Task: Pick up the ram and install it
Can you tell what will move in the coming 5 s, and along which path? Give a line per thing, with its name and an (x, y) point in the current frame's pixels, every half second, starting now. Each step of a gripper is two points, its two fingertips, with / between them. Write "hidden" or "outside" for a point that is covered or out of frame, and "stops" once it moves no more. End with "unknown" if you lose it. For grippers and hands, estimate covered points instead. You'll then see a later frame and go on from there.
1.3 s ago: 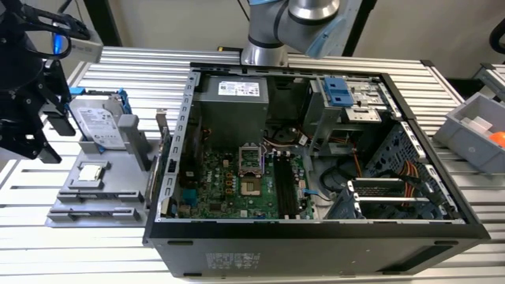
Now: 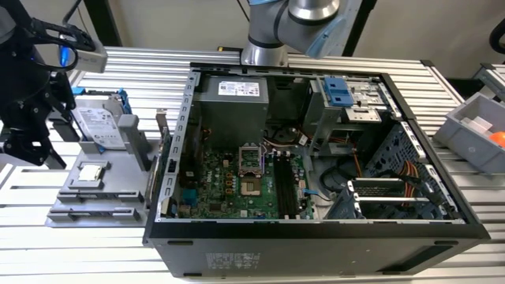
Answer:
gripper: (73, 126)/(47, 176) (75, 128)/(49, 178) (77, 130)/(51, 179) (78, 132)/(53, 181) (78, 134)/(54, 182) (80, 136)/(56, 185) (81, 138)/(58, 187) (83, 140)/(59, 188) (83, 142)/(60, 190) (85, 144)/(62, 192) (86, 146)/(64, 193)

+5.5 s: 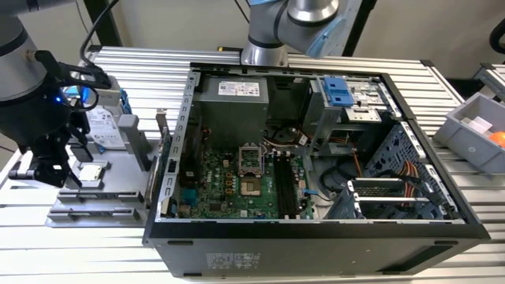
gripper: (87, 148)/(66, 195) (88, 150)/(67, 197) (90, 152)/(69, 199) (91, 154)/(71, 200) (92, 156)/(72, 202) (92, 158)/(72, 204) (93, 160)/(73, 207) (93, 162)/(73, 209) (93, 165)/(73, 212) (93, 168)/(73, 215) (93, 170)/(74, 218)

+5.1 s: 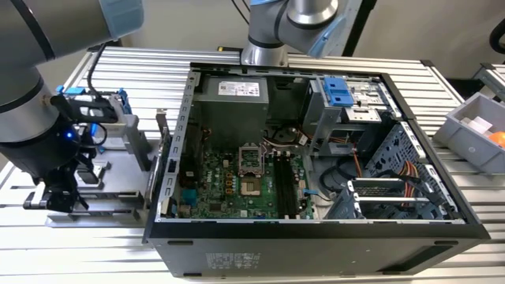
gripper: (93, 170)/(74, 218) (94, 172)/(74, 220) (94, 174)/(75, 222) (95, 175)/(75, 223) (96, 176)/(77, 224) (97, 178)/(78, 225) (98, 179)/(79, 227) (98, 182)/(80, 229) (99, 184)/(82, 231) stops

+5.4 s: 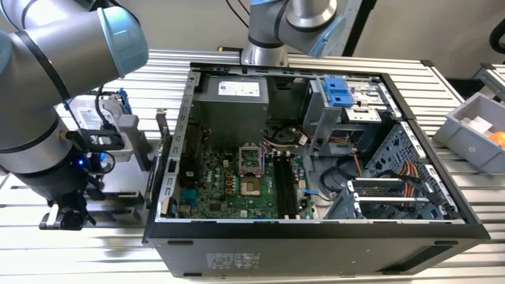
gripper: (100, 188)/(83, 235) (100, 191)/(83, 238) (100, 192)/(83, 239) (100, 192)/(83, 239) (100, 192)/(83, 239) (101, 190)/(84, 238) (101, 188)/(85, 235) (101, 188)/(85, 235) (101, 188)/(85, 235) (101, 188)/(85, 235) (96, 213)/(96, 213)

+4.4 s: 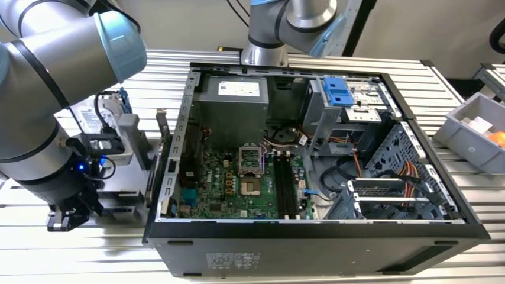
RAM stick: (93, 212) (93, 212) (93, 212) (93, 212) (93, 212) (92, 211) (90, 209) (89, 207) (87, 205) (85, 203) (84, 201)
gripper: (101, 188)/(85, 235) (96, 213)/(96, 213) (96, 213)/(96, 213) (96, 213)/(96, 213) (96, 213)/(96, 213) (96, 213)/(96, 213) (94, 211)/(94, 211) (92, 209)/(92, 209) (91, 207)/(91, 207) (89, 205)/(89, 205) (87, 203)/(87, 203)

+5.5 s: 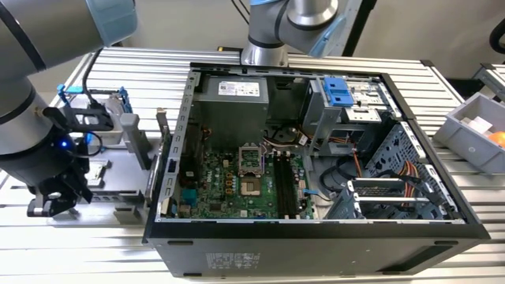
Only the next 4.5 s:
RAM stick: (82, 199) (81, 197) (80, 196) (79, 195) (77, 193) (77, 192) (76, 191) (75, 190) stops
gripper: (85, 201)/(85, 201) (83, 198)/(83, 198) (82, 197)/(82, 197) (81, 196)/(81, 196) (80, 195)/(80, 195) (79, 194)/(79, 194) (78, 193)/(78, 193) (77, 192)/(77, 192) stops

